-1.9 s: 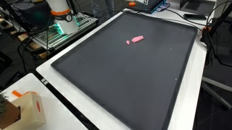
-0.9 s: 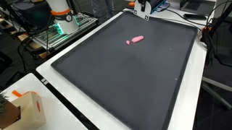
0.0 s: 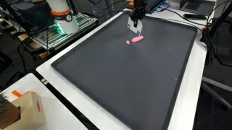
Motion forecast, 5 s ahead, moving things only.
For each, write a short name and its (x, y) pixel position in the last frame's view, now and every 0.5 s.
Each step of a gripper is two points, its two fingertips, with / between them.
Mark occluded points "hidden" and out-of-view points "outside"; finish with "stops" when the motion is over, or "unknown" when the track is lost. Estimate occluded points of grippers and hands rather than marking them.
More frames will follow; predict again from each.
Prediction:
white dough scraper: (134, 26) (134, 30) (135, 34) (136, 35) (138, 37) (139, 37) (139, 37) (137, 36) (135, 35) stops
gripper: (135, 27)/(136, 27) (135, 32)/(136, 32) (135, 35)/(135, 35) (136, 36)/(137, 36) (140, 38)/(140, 38) (140, 38)/(141, 38) (139, 37)/(140, 37) (137, 37)/(137, 36) (135, 36)/(136, 36) stops

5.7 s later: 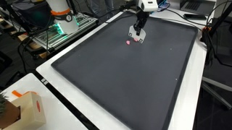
white dough scraper: (137, 34) (140, 36) (143, 38) (144, 39) (144, 40) (145, 35) (147, 26) (148, 17) (150, 8) (150, 12) (151, 16)
gripper: (138, 35)/(138, 35) (142, 38)/(142, 38) (144, 39)/(144, 39) (145, 40)/(145, 40) (145, 41)/(145, 40) (146, 36)/(147, 35) (148, 27)/(149, 26) (149, 17)/(150, 16) (151, 9)/(151, 9) (151, 14)/(151, 14) (153, 17)/(153, 17)

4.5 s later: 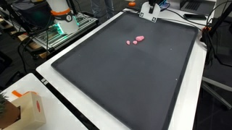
white dough scraper: (150, 12) (151, 16) (153, 19) (154, 22) (154, 23) (153, 25) (149, 30) (145, 34) (142, 36) (137, 35) (132, 33)
gripper: (151, 13)/(151, 13) (152, 17)/(153, 17) (154, 21)/(154, 21) (155, 23)/(155, 23) (155, 24)/(155, 24) (154, 26)/(154, 26) (150, 31)/(151, 31) (146, 37)/(146, 37) (142, 37)/(142, 37) (136, 35)/(137, 35) (131, 34)/(132, 33)

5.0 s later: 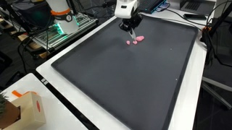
white dough scraper: (132, 33) (127, 34) (124, 34) (124, 34) (126, 31) (129, 26) (135, 23) (142, 22) (146, 21) (149, 21) (149, 20)
gripper: (131, 34)/(132, 33) (126, 34)/(126, 34) (123, 34)/(124, 34) (123, 34)/(124, 34) (125, 32)/(126, 32) (129, 27)/(130, 27) (136, 25)/(136, 25) (143, 24)/(143, 24) (148, 23)/(148, 22) (150, 23)/(151, 23) (151, 24)/(151, 24)

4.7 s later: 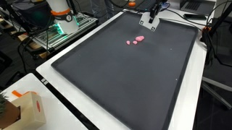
white dough scraper: (149, 21) (149, 20) (149, 18) (148, 15) (147, 7) (146, 5) (147, 7) (147, 15) (146, 21) (142, 25) (141, 28)
gripper: (150, 23)/(151, 23) (151, 24)/(152, 24) (152, 24)/(152, 24) (150, 16)/(150, 16) (149, 8)/(149, 8) (148, 8)/(148, 7) (149, 7)/(149, 7) (150, 15)/(150, 15) (148, 22)/(148, 22) (143, 27)/(144, 26) (142, 29)/(142, 29)

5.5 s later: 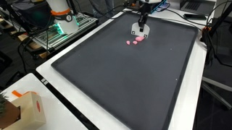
white dough scraper: (140, 30) (141, 31) (144, 32) (145, 33) (146, 33) (143, 32) (139, 32) (139, 32) (144, 33) (150, 32) (154, 32)
gripper: (142, 32)/(142, 31) (142, 33)/(142, 32) (145, 34)/(145, 33) (148, 34)/(148, 34) (147, 34)/(147, 34) (145, 34)/(145, 33) (140, 33)/(140, 33) (139, 33)/(139, 32) (145, 34)/(145, 33) (152, 34)/(152, 34) (155, 34)/(155, 34)

